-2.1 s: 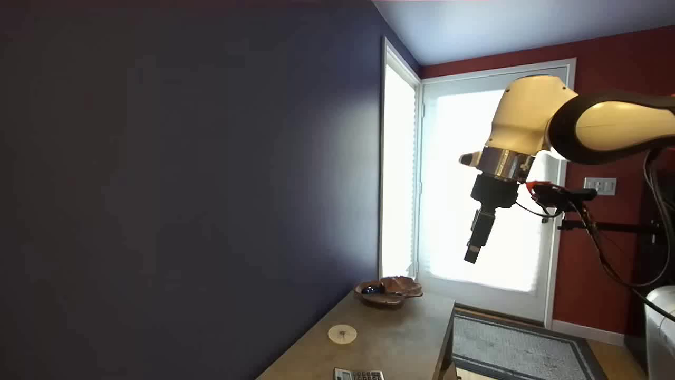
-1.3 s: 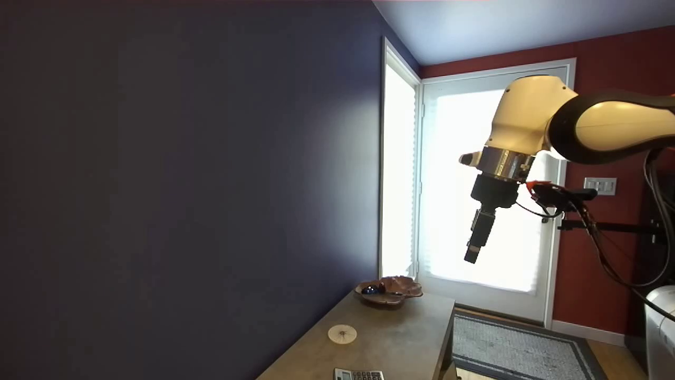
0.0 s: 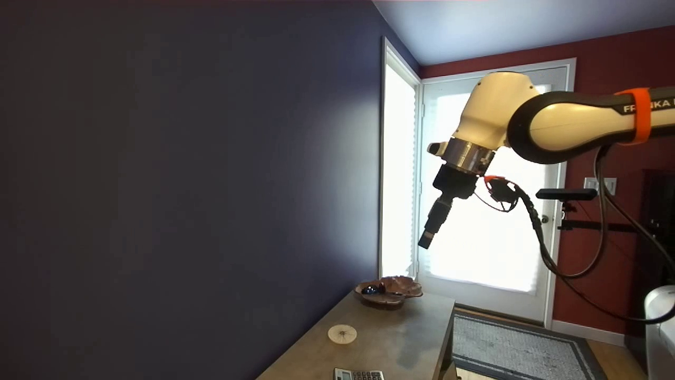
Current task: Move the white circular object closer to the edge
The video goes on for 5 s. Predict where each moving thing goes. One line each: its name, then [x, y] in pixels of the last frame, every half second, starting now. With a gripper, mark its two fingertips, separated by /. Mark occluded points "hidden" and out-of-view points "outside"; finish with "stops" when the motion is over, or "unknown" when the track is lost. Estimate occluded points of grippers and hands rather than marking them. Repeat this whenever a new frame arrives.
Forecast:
gripper: [428, 234]/[422, 245] [393, 236]/[385, 247] [378, 249]/[367, 260] [375, 270]/[363, 281] [374, 273]/[361, 284] [370, 274]/[358, 285] [351, 282]/[339, 295] [340, 294]/[328, 307] [338, 303]/[327, 317] [337, 309]/[326, 324] [335, 314]/[326, 329]

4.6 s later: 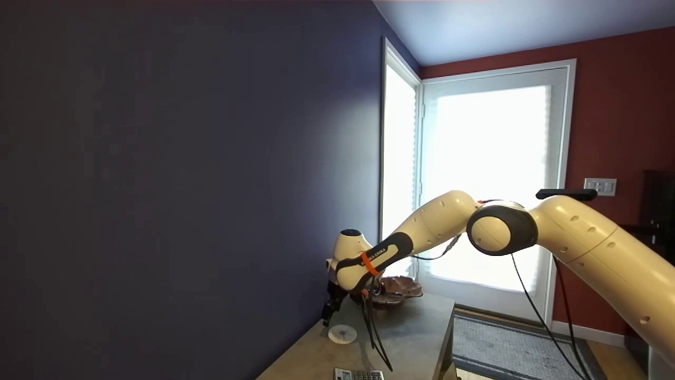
white round coaster: [342, 334] [342, 334] [342, 334] [342, 334] [348, 335] [354, 336] [359, 337] [364, 338] [374, 341] [386, 345] [396, 349]
gripper: [337, 310]/[326, 325] [335, 315]/[325, 330] [335, 319]/[325, 333] [335, 322]/[326, 336] [338, 325]/[330, 339] [349, 327]/[341, 340] [355, 327]/[346, 340] [360, 329]/[350, 341] [369, 332]/[359, 344] [380, 336]/[372, 349] [389, 340]/[381, 354]

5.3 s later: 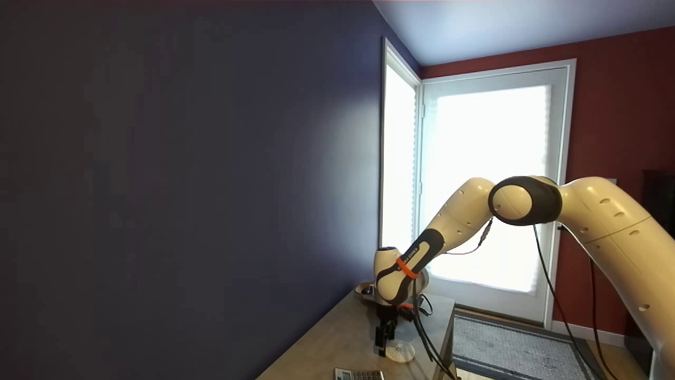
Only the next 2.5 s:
gripper: [391, 341]/[383, 355] [385, 338]/[376, 351] [380, 327]/[371, 340] [399, 310]/[391, 322] [412, 297]/[407, 310] [416, 290]/[415, 303]

